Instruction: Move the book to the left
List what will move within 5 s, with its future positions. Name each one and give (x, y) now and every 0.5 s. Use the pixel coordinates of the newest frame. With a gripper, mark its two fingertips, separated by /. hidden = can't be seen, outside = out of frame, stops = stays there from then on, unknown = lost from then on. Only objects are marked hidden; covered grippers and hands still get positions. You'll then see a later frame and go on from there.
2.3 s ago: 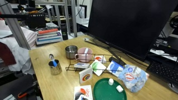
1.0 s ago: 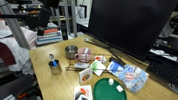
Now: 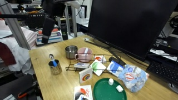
small white book with rainbow circles: (86, 75) (86, 75) (86, 75) (86, 75) (86, 75) (86, 75) (86, 75) (86, 75) (86, 72) (87, 67) (87, 62)
gripper: (45, 43)/(48, 36) (64, 55)/(64, 47) (74, 65)/(71, 57) (74, 65)/(71, 57) (81, 68)/(77, 60) (84, 74)/(79, 66) (87, 76)/(81, 67) (87, 77)/(81, 69) (85, 76)/(83, 72) (85, 74)/(84, 73) (87, 63)/(86, 62)

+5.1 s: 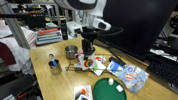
small white book with rainbow circles: (87, 61) (73, 48) (58, 35) (57, 42) (55, 48) (55, 52) (57, 54) (58, 55) (57, 57) stops
gripper: (86, 60)/(85, 59) (69, 36)/(68, 35) (57, 33)/(56, 33) (56, 43)/(55, 42) (54, 46)/(54, 46) (54, 50)/(53, 50) (56, 52)/(55, 52) (57, 53)/(57, 53) (58, 54)/(57, 53) (60, 55)/(56, 51) (62, 49)/(57, 45)

